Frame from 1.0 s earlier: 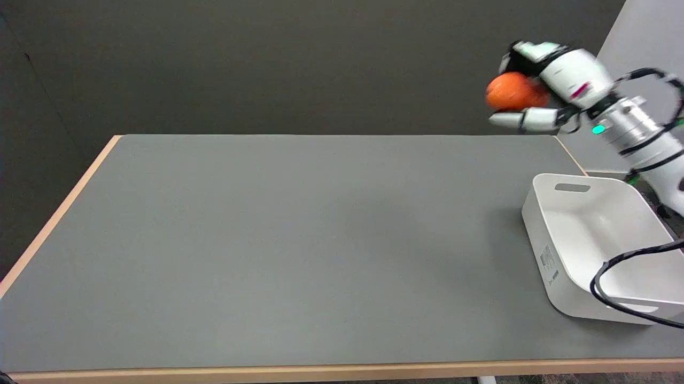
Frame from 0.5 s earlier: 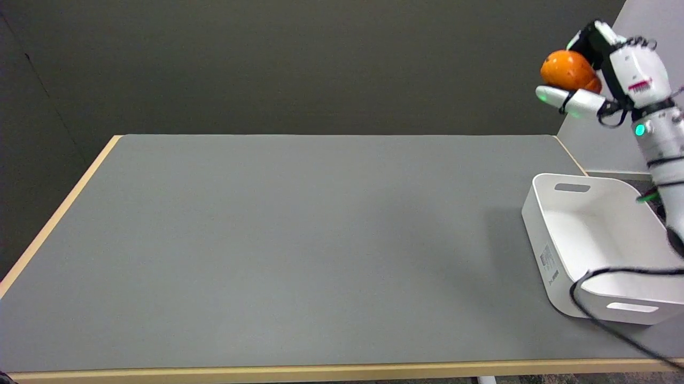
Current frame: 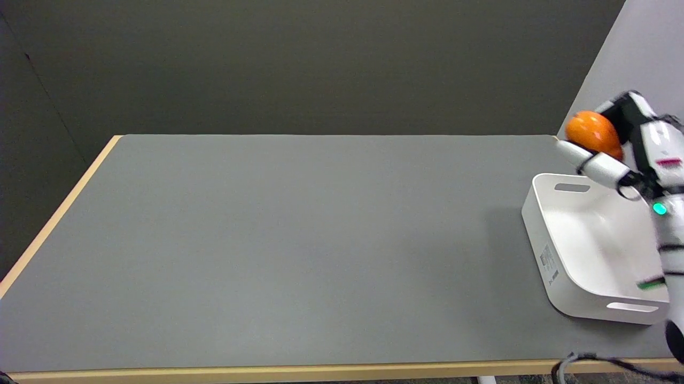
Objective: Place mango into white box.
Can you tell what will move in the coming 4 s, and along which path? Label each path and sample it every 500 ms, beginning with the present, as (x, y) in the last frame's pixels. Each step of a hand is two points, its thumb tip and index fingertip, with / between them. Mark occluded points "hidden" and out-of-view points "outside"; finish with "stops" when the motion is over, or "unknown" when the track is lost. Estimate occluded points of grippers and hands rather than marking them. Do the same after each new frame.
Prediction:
orange mango: (594, 135) (636, 176) (596, 199) (589, 209) (583, 211) (559, 218) stops
white five-fingered robot hand: (558, 145)/(596, 111) (595, 182)/(641, 153) (562, 207)/(598, 181) (557, 217)/(587, 191) (575, 207)/(593, 172) (570, 188)/(600, 151) (565, 158)/(584, 127) (532, 155)/(534, 136) (496, 167)/(501, 154)

